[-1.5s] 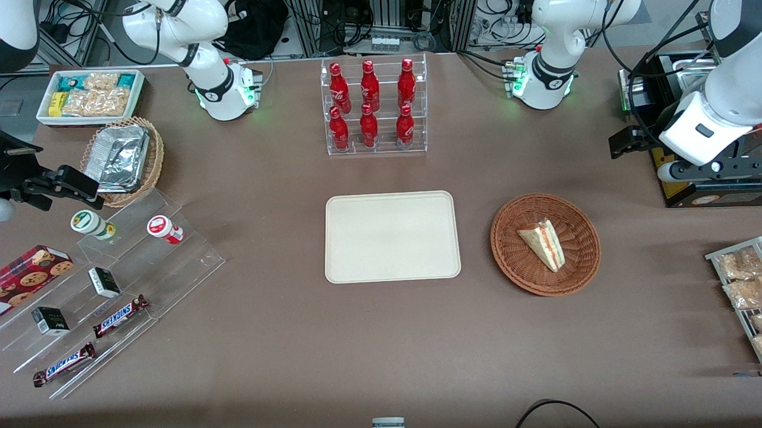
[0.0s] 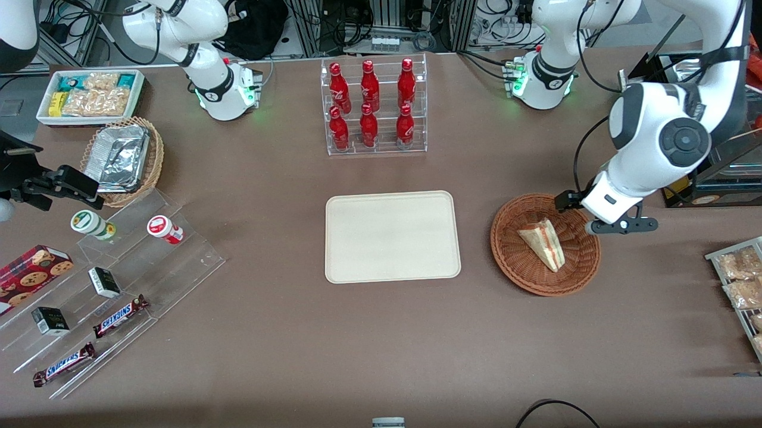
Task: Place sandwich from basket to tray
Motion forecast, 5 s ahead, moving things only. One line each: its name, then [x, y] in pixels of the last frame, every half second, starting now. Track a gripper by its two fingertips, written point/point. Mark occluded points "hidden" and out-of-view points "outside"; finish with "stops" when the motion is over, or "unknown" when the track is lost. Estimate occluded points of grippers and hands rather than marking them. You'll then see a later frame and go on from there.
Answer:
triangular sandwich: [544, 244] [544, 244] [544, 246] [544, 247] [544, 244] [541, 237] [522, 233] [465, 237] [416, 240] [399, 237] [392, 238]
gripper: [562, 209]/[599, 207] [545, 218]/[576, 207] [539, 235]/[561, 213] [534, 244]/[553, 221] [532, 245]/[546, 229] [547, 224]/[553, 218] [523, 220]/[531, 217] [464, 222]/[469, 221] [410, 223]/[415, 222] [392, 222]/[397, 222] [387, 225]/[394, 223]

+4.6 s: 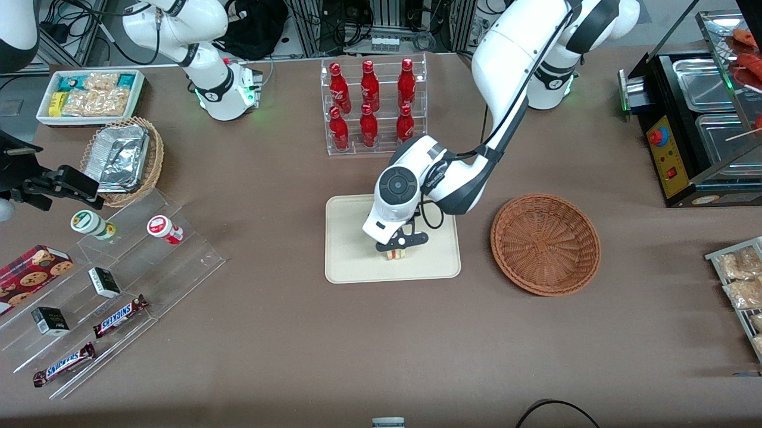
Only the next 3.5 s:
gripper: [391, 222]/[396, 222] [384, 225]/[396, 223] [375, 220]/[409, 213] [424, 217]/[460, 207] [482, 221]/[520, 213] [521, 205]/[561, 202] [570, 179]/[614, 179] [601, 162]/[647, 163]

